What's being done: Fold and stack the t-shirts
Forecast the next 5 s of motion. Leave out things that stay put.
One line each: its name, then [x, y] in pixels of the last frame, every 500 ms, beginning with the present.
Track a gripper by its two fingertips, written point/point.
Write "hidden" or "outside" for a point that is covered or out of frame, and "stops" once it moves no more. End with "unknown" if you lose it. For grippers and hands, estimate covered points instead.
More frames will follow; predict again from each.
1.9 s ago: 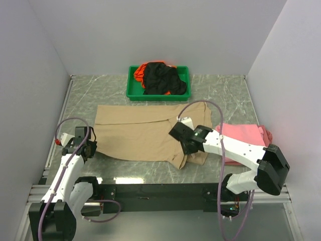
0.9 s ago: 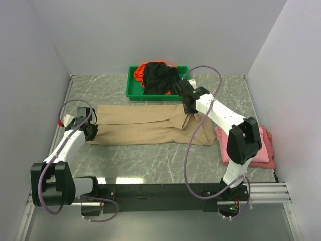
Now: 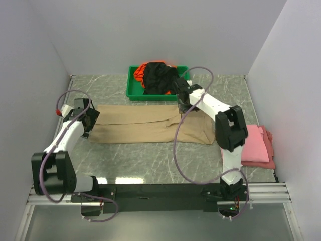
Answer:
tan t-shirt: [153, 124] [153, 124] [153, 124] [153, 124] [154, 124] [156, 127] [161, 132] stops
robot's left gripper: [87, 133]/[95, 117] [86, 140]/[94, 124] [87, 141]/[95, 125] [87, 140]/[95, 124] [108, 124]/[118, 112] [113, 136]/[123, 124] [122, 155]/[133, 144] [106, 149]/[116, 135] [96, 156]/[105, 141] [101, 148]/[105, 141] [105, 145]/[105, 145]
robot's right gripper: [186, 113]/[196, 111] [171, 124]/[183, 125] [164, 118]/[175, 119] [160, 106]/[172, 107] [179, 126]/[191, 129] [185, 121]/[196, 126] [190, 112]/[201, 117] [193, 103]/[205, 106] [124, 159]/[134, 149] [113, 177]/[120, 168] [117, 173]/[119, 171]

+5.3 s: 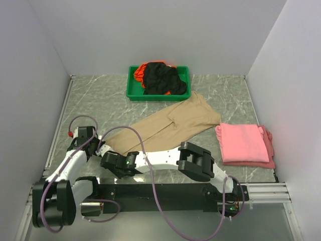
tan t-shirt: [161, 133] [167, 129] [173, 126] [176, 125] [177, 124] [177, 124] [177, 124] [177, 124] [177, 124] [174, 130] [162, 144]
robot's left gripper: [105, 146]/[105, 146] [109, 138]/[109, 138] [131, 124]/[131, 124] [149, 113]/[149, 113] [156, 111]/[156, 111] [149, 117]/[162, 108] [129, 126]/[143, 116] [113, 141]/[125, 128] [102, 150]/[112, 136] [99, 153]/[110, 139] [94, 148]/[105, 132]
robot's right gripper: [118, 171]/[118, 171] [126, 160]/[126, 160] [152, 145]/[152, 145] [168, 135]/[168, 135] [176, 133]/[176, 133] [178, 135]/[187, 135] [177, 135]/[187, 134] [142, 146]/[150, 140] [145, 143]/[150, 139] [148, 143]/[148, 143] [129, 167]/[129, 167]

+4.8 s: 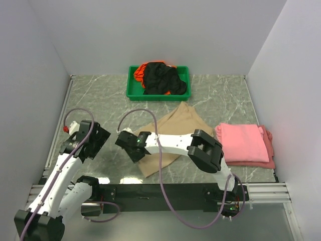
tan t-shirt: [169, 139] [149, 152] [158, 148] [163, 145] [167, 142] [168, 141] [168, 141] [168, 141] [164, 140] [151, 138] [151, 138]
robot's left gripper: [97, 150]/[108, 135] [88, 148]/[99, 132] [87, 144]/[99, 129] [87, 144]/[101, 130] [88, 145]/[101, 131] [88, 145]/[102, 132] stops
robot's right gripper: [137, 159]/[137, 159] [120, 168]/[120, 168] [142, 147]/[142, 147] [160, 135]/[160, 135] [173, 129]/[173, 129] [179, 127]/[179, 127] [182, 124]/[192, 122] [159, 131]/[172, 132] [153, 132]/[165, 129] [140, 140]/[148, 129] [150, 123]/[166, 117]

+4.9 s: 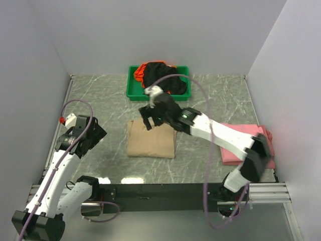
tan t-shirt: [151, 138] [151, 138] [151, 138] [151, 138] [163, 137] [190, 137] [210, 137] [233, 133] [239, 132] [245, 132] [242, 136]
robot's left gripper: [87, 147]/[102, 134] [86, 147]/[100, 133] [86, 141]/[98, 128] [88, 121]/[101, 117] [93, 112]/[109, 112] [90, 116]/[103, 111] [88, 118]/[100, 111] [88, 119]/[101, 111] [87, 120]/[100, 112] stops
robot's right gripper: [145, 122]/[159, 113] [164, 131]/[179, 133] [163, 137]/[176, 140] [167, 138]/[170, 139] [180, 135]/[181, 135] [208, 136]/[209, 136] [223, 128]/[224, 128] [241, 122]/[242, 122] [250, 121]/[252, 120] [262, 120]/[264, 120] [257, 120]/[275, 119]

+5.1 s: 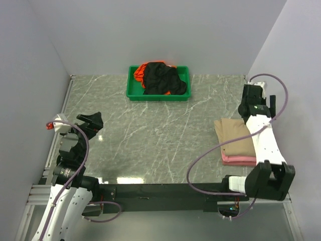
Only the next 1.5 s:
robot's left gripper: [87, 122]/[99, 112] [91, 122]/[102, 109] [93, 115]/[105, 102] [99, 115]/[112, 104]
robot's right gripper: [256, 117]/[275, 117] [235, 92]/[252, 99] [213, 111]/[225, 119] [211, 110]/[223, 115]

